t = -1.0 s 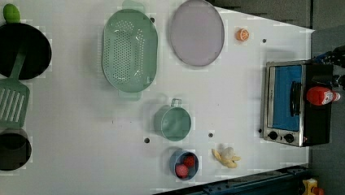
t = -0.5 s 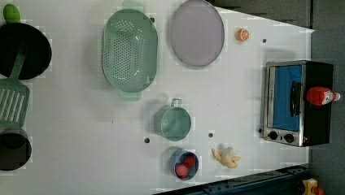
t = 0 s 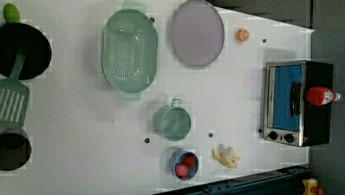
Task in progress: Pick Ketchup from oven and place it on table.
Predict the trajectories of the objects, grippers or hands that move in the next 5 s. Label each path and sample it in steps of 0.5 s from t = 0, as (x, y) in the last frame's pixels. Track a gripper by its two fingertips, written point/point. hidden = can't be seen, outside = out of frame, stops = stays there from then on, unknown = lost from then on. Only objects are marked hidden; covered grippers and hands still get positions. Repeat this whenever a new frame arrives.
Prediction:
red ketchup bottle: (322, 96) (322, 96) (322, 96) (321, 96) (326, 94) (328, 85) (300, 72) (272, 86) (244, 94) (228, 96) (224, 96)
black robot gripper: outside outside outside (326, 86)/(325, 107) (329, 84)/(330, 105) (325, 75)/(333, 96) (289, 62)/(310, 84) (263, 75)/(281, 92) (237, 85)/(252, 100) (236, 83)/(249, 102) (273, 69)/(285, 91)

